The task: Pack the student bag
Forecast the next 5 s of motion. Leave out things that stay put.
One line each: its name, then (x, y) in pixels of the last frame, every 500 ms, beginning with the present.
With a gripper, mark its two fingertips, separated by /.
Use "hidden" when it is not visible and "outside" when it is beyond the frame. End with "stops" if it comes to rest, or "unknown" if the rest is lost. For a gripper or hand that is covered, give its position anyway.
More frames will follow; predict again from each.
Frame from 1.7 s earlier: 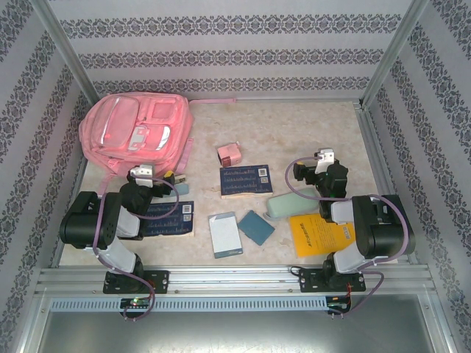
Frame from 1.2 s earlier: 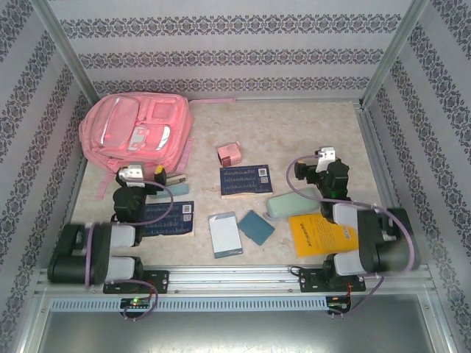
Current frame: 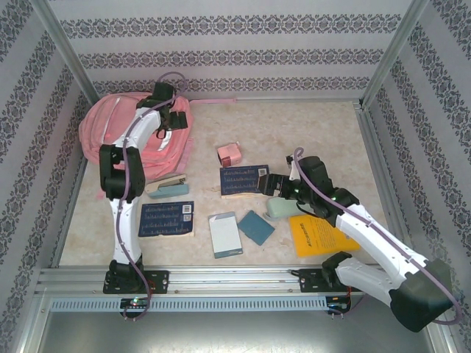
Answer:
pink backpack: (137, 135) (169, 133) (183, 132) (184, 132) (184, 131) (183, 129) (189, 119) (235, 116) (271, 122) (276, 126) (274, 126)
small pink box: (229, 154) (243, 154) hidden hidden hidden (252, 154) stops
robot's left gripper: (156, 129)/(180, 125) (199, 127)/(221, 126) (208, 104)/(232, 102) (149, 152)/(173, 138) (143, 166)/(166, 152) (144, 166)/(167, 152) (140, 165)/(164, 150) (140, 167)/(163, 152) (141, 168)/(164, 155) (144, 167)/(167, 154) (157, 165)/(178, 154)
robot's right gripper: (261, 182)/(282, 184) (265, 180)/(286, 184) (270, 176)/(293, 180) (240, 161)/(262, 167) (211, 160)/(225, 169) (211, 164)/(212, 165) (220, 137)/(220, 137) (266, 115)/(266, 116) (296, 131)/(303, 141) (248, 119)/(266, 119) (248, 124)/(259, 127)

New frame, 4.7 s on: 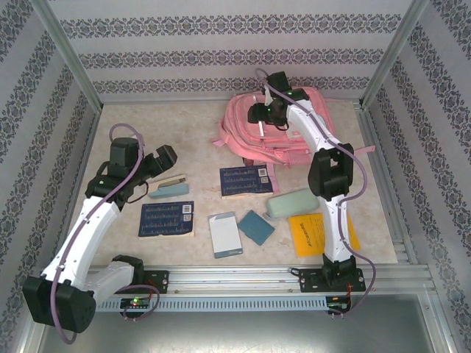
pink backpack: (276, 126) (273, 125) (270, 124) (267, 126) (264, 134) (263, 134) (262, 135) (261, 135) (259, 136) (262, 139) (264, 143)
mint green pencil case: (292, 203) (292, 203) (292, 203) (292, 203) (292, 203) (292, 203) (292, 203) (292, 203) (293, 203) (299, 205) (305, 206)
robot's left gripper: (149, 166)/(171, 154) (160, 165)/(180, 154) (186, 157)/(206, 155) (223, 170)/(241, 174) (240, 185)/(251, 195) (247, 181)/(259, 191) (248, 173)/(258, 180) (247, 175)/(250, 177) (246, 175)/(246, 175) (239, 172)/(239, 172) (233, 170)/(243, 175)
robot's right gripper: (253, 120)/(269, 121) (249, 126)/(254, 128) (262, 110)/(262, 111) (264, 108)/(264, 108) (262, 111)/(262, 111) (261, 110)/(261, 111) (260, 110)/(260, 111) (258, 111)/(258, 111) (257, 112)/(257, 113) (259, 117)/(259, 118) (259, 123)/(260, 123)

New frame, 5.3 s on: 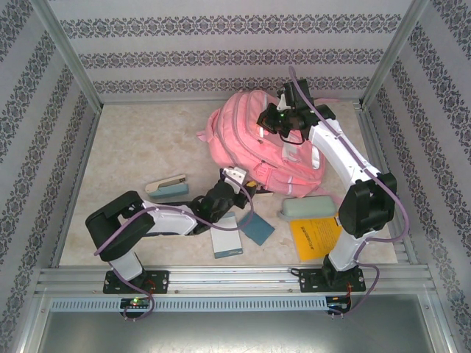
robot's left gripper: (240, 176)/(252, 182) (245, 180)/(258, 187) (250, 177)/(262, 183) (248, 177)/(249, 177) (242, 171)/(242, 171) (236, 186)/(246, 194) (247, 183)/(253, 189) (253, 180)/(258, 184) (253, 179)/(254, 180) (245, 173)/(245, 174) (235, 167)/(235, 167)

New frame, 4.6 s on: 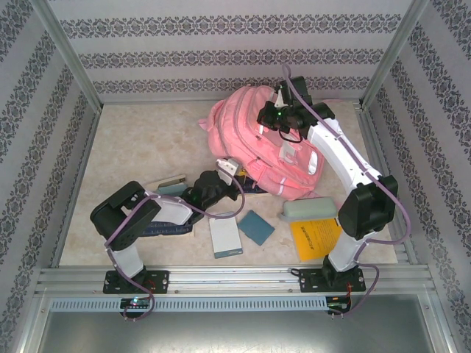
pink backpack: (264, 143) (263, 144) (263, 147) (267, 150) (271, 144) (272, 143) (273, 137) stops
robot's left gripper: (243, 172)/(243, 172) (231, 165)/(231, 165) (228, 165)/(228, 165) (233, 168)/(234, 168) (240, 164)/(240, 164) (244, 167)/(244, 167) (244, 168)/(244, 168) (239, 170)/(243, 171) (244, 169)/(254, 173) (240, 168)/(251, 174) (240, 159)/(253, 164)
robot's right gripper: (260, 119)/(260, 119) (258, 122)/(258, 122) (245, 117)/(260, 116) (278, 131)/(288, 135) (283, 179)/(291, 196) (276, 166)/(279, 176) (292, 159)/(292, 159) (298, 157)/(299, 157) (295, 157)/(296, 158) stops

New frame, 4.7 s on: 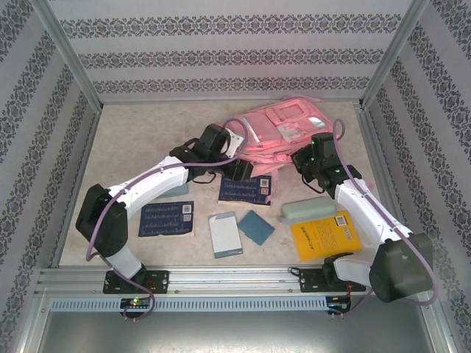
robot's left gripper: (237, 164)/(250, 171) (243, 164)/(254, 167) (246, 166)/(253, 168) (247, 166)/(250, 167) (248, 167)/(248, 167) (247, 170)/(247, 170) (245, 177)/(245, 177) (249, 179)/(249, 179) (250, 181)/(250, 181) (250, 179)/(252, 180) (250, 180)/(255, 182)
robot's right gripper: (294, 157)/(294, 158) (292, 158)/(293, 158) (290, 158)/(290, 159) (289, 158)/(289, 159) (290, 158)/(290, 159) (291, 158)/(292, 159) (291, 160)/(298, 168) (281, 169)/(288, 187) (277, 172)/(280, 188) (278, 173)/(279, 175) (276, 174)/(277, 175)

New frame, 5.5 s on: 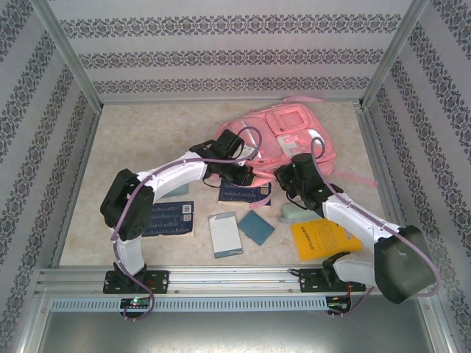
pink backpack: (277, 144) (277, 142) (267, 137) (252, 136) (243, 144) (242, 144) (241, 144) (241, 143) (241, 144) (241, 144) (232, 141)
small pink box: hidden hidden hidden (262, 163) hidden hidden hidden hidden hidden hidden (274, 165)
robot's left gripper: (251, 181)/(251, 181) (237, 173)/(237, 173) (220, 170)/(220, 170) (217, 173)/(217, 173) (228, 185)/(228, 185) (228, 183)/(228, 183) (228, 182)/(228, 182) (228, 183)/(229, 183) (219, 179)/(219, 179) (206, 178)/(206, 178) (212, 179)/(212, 179)
robot's right gripper: (277, 172)/(278, 174) (283, 164)/(284, 165) (286, 157)/(286, 158) (272, 136)/(281, 144) (270, 160)/(279, 170) (248, 165)/(253, 174) (252, 169)/(258, 181) (254, 165)/(254, 165) (265, 153)/(265, 153) (266, 143)/(268, 146) (247, 129)/(256, 136)

